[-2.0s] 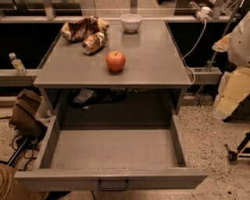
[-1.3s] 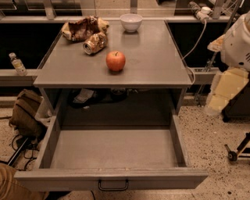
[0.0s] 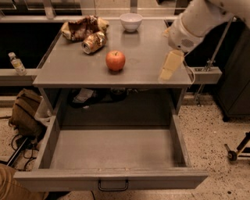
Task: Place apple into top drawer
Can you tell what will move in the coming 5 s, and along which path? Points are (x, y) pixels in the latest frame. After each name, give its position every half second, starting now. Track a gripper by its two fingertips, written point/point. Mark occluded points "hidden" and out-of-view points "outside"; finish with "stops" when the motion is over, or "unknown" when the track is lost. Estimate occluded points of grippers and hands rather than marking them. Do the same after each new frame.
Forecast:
red apple: (116, 61) (116, 61) (116, 61) (116, 61) (116, 61) (116, 61) (116, 61) (115, 60) (114, 57) (113, 57) (109, 60)
robot gripper with yellow fingers: (162, 80)/(164, 34) (154, 77)/(155, 33) (146, 74)/(145, 32) (141, 72)/(138, 31) (135, 71)/(129, 32) (126, 71)/(118, 34) (118, 71)/(108, 36) (117, 70)/(108, 39) (113, 66)/(108, 48) (113, 66)/(108, 47) (108, 69)/(104, 50)

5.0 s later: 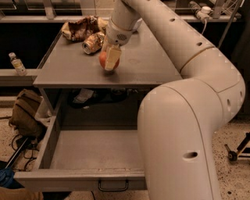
red apple: (109, 60) (108, 61) (108, 64) (114, 55) (113, 64) (112, 83) (104, 100) (102, 106) (100, 112) (99, 119) (97, 126)
robot gripper with yellow fingers: (108, 69)/(104, 50) (108, 70)/(103, 51) (107, 74)/(103, 55) (112, 67)/(107, 45) (112, 79)/(107, 54) (110, 97)/(106, 72) (102, 115)/(99, 89) (100, 121)/(98, 95) (99, 127)/(96, 102) (98, 132)/(95, 109) (96, 139)/(94, 116)

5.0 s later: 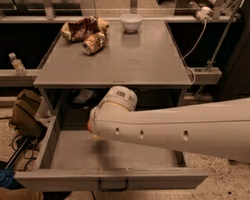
red apple: (97, 126) (99, 128) (99, 128) (101, 129) (103, 131) (103, 131) (103, 131) (103, 132) (103, 134) stops
gray drawer with black handle: (113, 152) (113, 152) (113, 152) (113, 151) (113, 151) (113, 151) (113, 151) (113, 152) (113, 155) stops
robot gripper with yellow fingers: (96, 139)/(94, 116) (96, 141)/(95, 118) (96, 141)/(96, 117) (97, 142)/(98, 119) (99, 143)/(100, 120) (99, 143)/(100, 120) (99, 143)/(100, 120) (100, 144)/(101, 117) (102, 148)/(105, 108) (105, 150)/(111, 100) (111, 150)/(120, 90)

